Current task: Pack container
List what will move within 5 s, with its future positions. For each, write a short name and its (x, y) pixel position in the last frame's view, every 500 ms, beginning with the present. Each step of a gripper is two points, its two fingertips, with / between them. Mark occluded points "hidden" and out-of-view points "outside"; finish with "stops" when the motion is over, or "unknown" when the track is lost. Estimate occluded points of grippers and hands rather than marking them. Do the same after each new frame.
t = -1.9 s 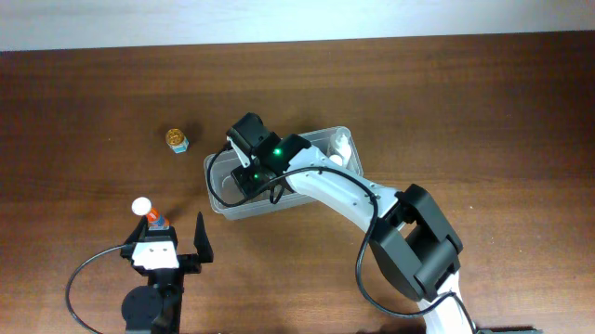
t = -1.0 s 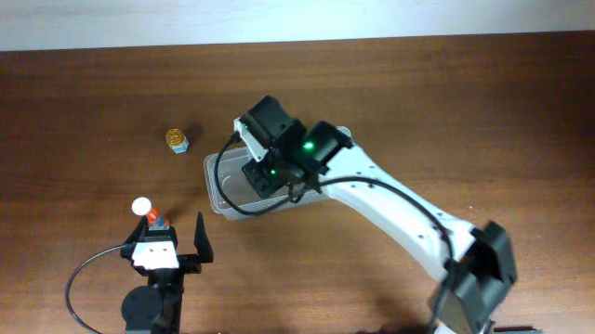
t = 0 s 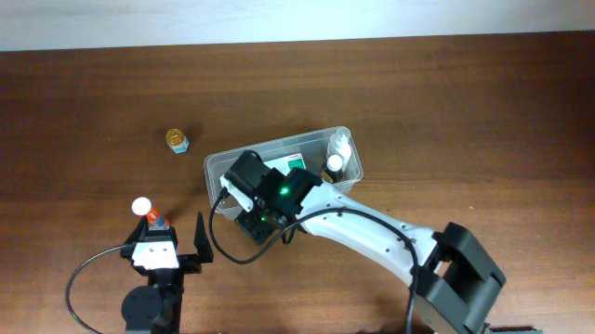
clear plastic container: (283, 173) (281, 168) (278, 160) stops
white and green medicine box: (281, 170) (279, 165) (276, 157) stops
robot's left gripper: (148, 217)/(199, 214) (148, 217)/(199, 214) (148, 217)/(199, 214) (148, 217)/(199, 214) (148, 217)/(199, 214) (148, 217)/(199, 214) (135, 209)/(188, 204) (103, 172)/(167, 169) (119, 120)/(174, 122) (141, 145)/(189, 143) (133, 127)/(179, 120)
robot's right gripper: (251, 224)/(251, 223) (250, 204)/(251, 204) (255, 195)/(255, 195) (306, 144)/(323, 134) (424, 114)/(473, 122) (471, 114)/(519, 131) stops

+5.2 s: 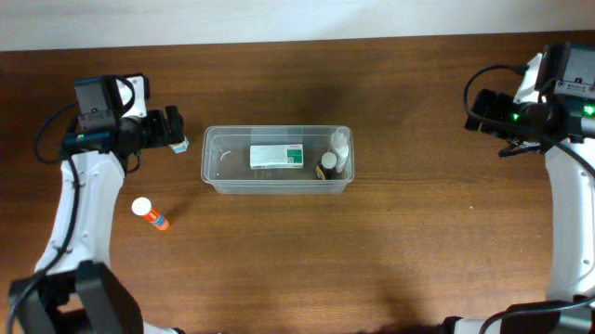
small jar with gold lid: (177, 141) (177, 141) (177, 141) (177, 141) hidden hidden (173, 139) (168, 119) (202, 129) (234, 143) (233, 151)
robot's left gripper: (138, 127)/(181, 120) (144, 127)/(185, 120) (150, 129)/(190, 124) (160, 135)/(196, 132) (165, 137)/(189, 135) (169, 136)/(184, 135) (168, 138)/(184, 136) (151, 106)/(169, 105) (197, 118)/(214, 121) (228, 133)/(244, 138) (228, 151)/(243, 155)

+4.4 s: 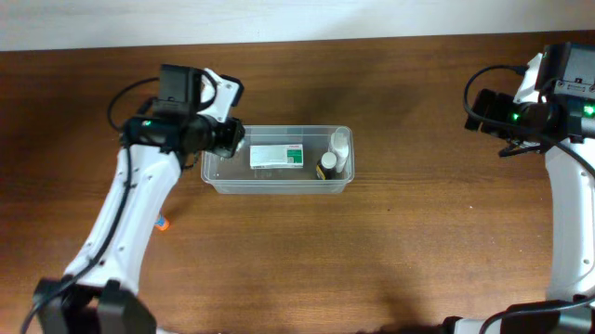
small jar with gold lid: (234, 142) (233, 150) (232, 157) (236, 166) (245, 180) stops
robot's left gripper: (226, 128)/(243, 134) (228, 149)/(243, 154) (229, 149)/(244, 154) (227, 148)/(244, 152) (226, 147)/(246, 152) (224, 141)/(244, 147) (221, 155)/(241, 161) (212, 140)/(235, 145) (130, 184)/(167, 180) (110, 213)/(151, 198) (129, 207)/(166, 194)

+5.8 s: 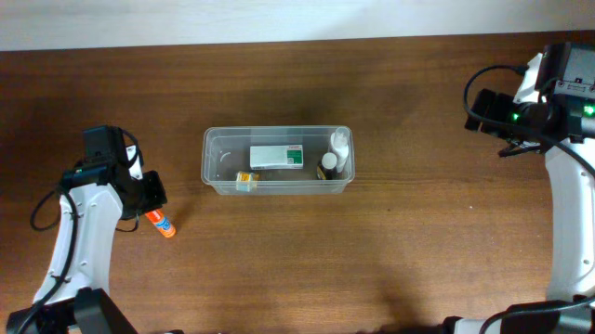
orange tube with white cap: (155, 217) (155, 175) (186, 135) (234, 134) (254, 142) (274, 150) (286, 157) (287, 161) (286, 161) (285, 162) (275, 158)
robot's left gripper: (147, 204)/(156, 201) (143, 161)/(154, 158) (164, 114)/(176, 113) (229, 113)/(238, 114) (252, 121)/(259, 120) (271, 132)/(279, 132) (283, 141)/(292, 141) (283, 145)/(291, 146) (281, 145)/(292, 145) (277, 146)/(289, 147) (267, 132)/(280, 134)

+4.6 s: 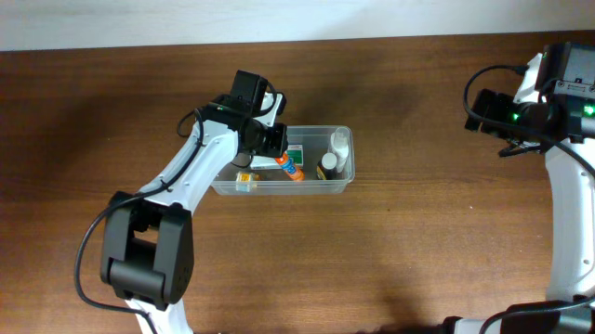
orange tube with white cap: (285, 162) (272, 157) (274, 157) (294, 147) (299, 149) (303, 161) (297, 166) (281, 173) (274, 175) stops
robot's left gripper: (275, 145)/(287, 146) (267, 133)/(279, 135) (269, 132)/(281, 134) (286, 126)/(298, 127) (292, 129)/(304, 131) (295, 140)/(307, 142) (291, 141)/(307, 144) (286, 141)/(302, 144) (276, 138)/(293, 142) (257, 146)/(275, 150) (261, 148)/(264, 149)

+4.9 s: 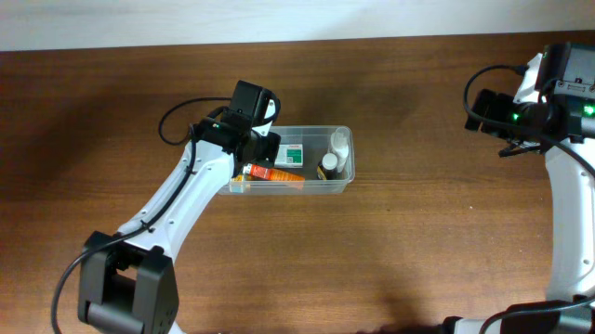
robot's left gripper: (261, 147)/(264, 148) (262, 159)/(264, 159) (255, 163)/(257, 164) (255, 168)/(257, 169) (254, 170)/(256, 171) (254, 170)/(256, 171) (257, 170)/(260, 171) (262, 172)/(264, 173) (264, 169)/(267, 170) (262, 158)/(269, 161) (213, 133)/(265, 149)

